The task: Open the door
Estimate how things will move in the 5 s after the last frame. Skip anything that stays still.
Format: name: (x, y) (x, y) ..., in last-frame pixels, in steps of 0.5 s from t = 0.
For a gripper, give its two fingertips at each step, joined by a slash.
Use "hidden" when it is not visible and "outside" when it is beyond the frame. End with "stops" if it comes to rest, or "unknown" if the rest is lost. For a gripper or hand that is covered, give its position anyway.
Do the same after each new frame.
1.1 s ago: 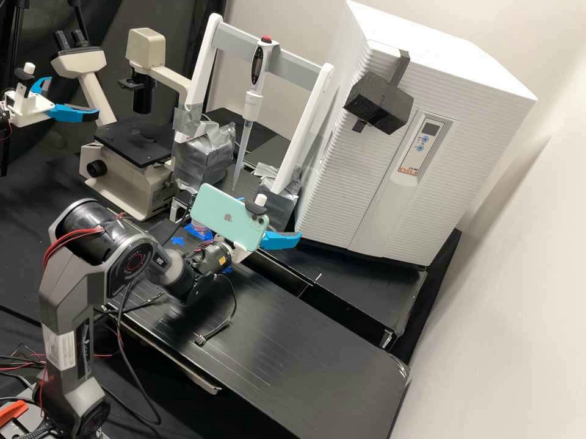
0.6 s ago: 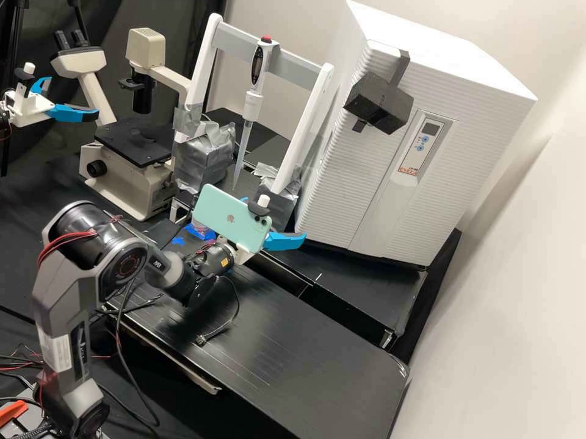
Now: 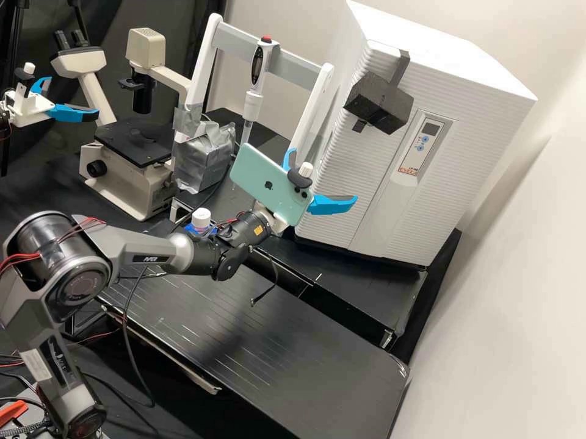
white incubator door: (407, 158) (407, 158) (407, 158) (407, 158) (407, 158) (407, 158) (409, 162) (412, 165) (417, 171) (425, 180) (434, 189)
right gripper: (296, 149)/(356, 197) (313, 140)/(375, 187) (320, 140)/(376, 184) (327, 142)/(371, 177) (329, 142)/(364, 167) (332, 145)/(361, 166) (335, 154)/(360, 173) (338, 163)/(359, 180) (345, 177)/(363, 193) (339, 184)/(357, 200) (255, 131)/(285, 149)

